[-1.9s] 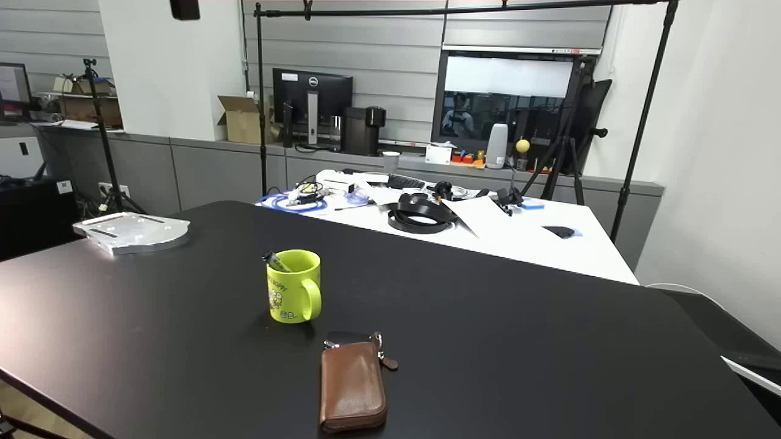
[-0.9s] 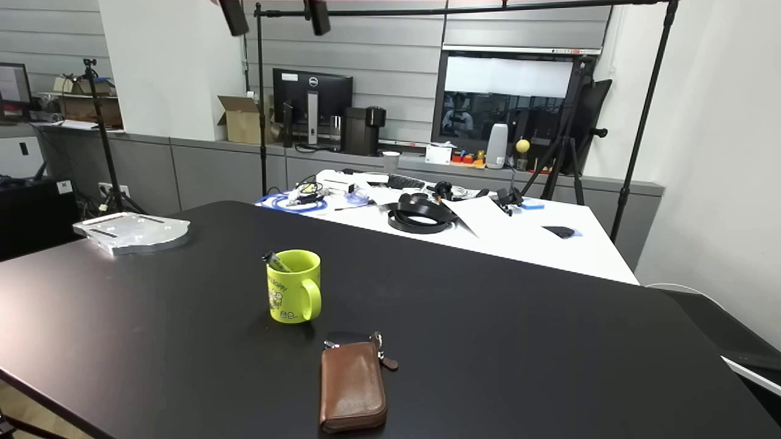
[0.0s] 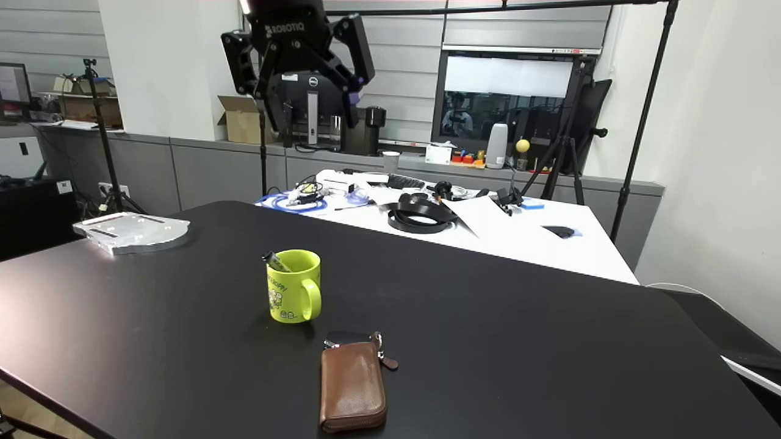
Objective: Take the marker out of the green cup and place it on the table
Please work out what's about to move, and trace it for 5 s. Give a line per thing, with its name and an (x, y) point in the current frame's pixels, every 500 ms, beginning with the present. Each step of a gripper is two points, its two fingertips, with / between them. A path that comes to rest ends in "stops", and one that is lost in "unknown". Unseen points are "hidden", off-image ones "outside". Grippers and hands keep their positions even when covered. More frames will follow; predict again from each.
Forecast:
gripper: (352, 125)/(285, 128) (315, 192)/(253, 194) (303, 219)/(244, 223) (311, 238)/(252, 246) (302, 243)/(245, 252) (298, 255)/(249, 263) (292, 256)/(272, 259) (287, 247)/(286, 247) (304, 235)/(278, 239) (306, 247)/(253, 253) (297, 257)/(264, 260)

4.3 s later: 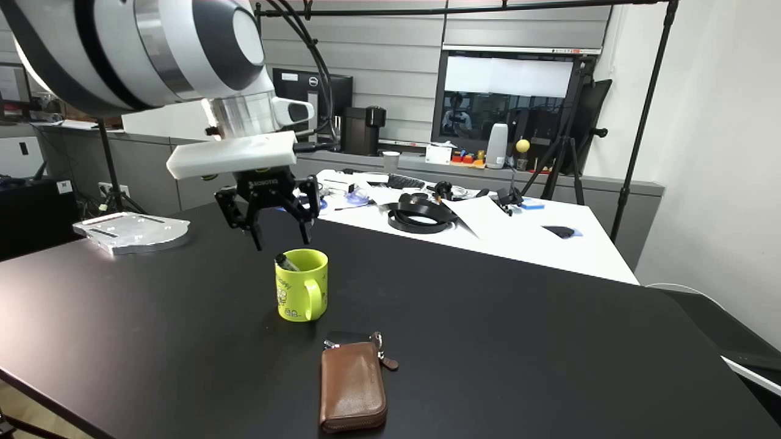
marker with black cap: (298, 274) (298, 274) (299, 274) (299, 273) (298, 273) (298, 273) (298, 273) (298, 273) (299, 273) (299, 268) (296, 239)
gripper: (306, 241)/(264, 246) (301, 252)/(256, 257) (292, 264)/(275, 265) (284, 269)/(284, 269) (293, 259)/(281, 260) (303, 248)/(264, 252) (310, 242)/(258, 248) (306, 254)/(260, 259) (295, 259)/(277, 260) (295, 250)/(283, 251) (296, 220)/(284, 221)

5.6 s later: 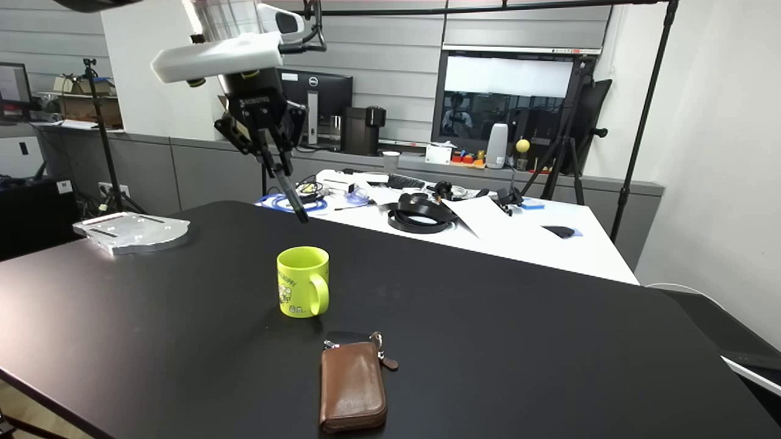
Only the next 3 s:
marker with black cap: (290, 194) (323, 210) (355, 225) (358, 259) (347, 296) (351, 313) (351, 313)
gripper: (289, 173)/(276, 174) (317, 175)/(304, 177) (355, 203)/(342, 205) (356, 250)/(343, 249) (356, 277)/(344, 275) (377, 285)/(342, 279) (354, 292)/(304, 277)

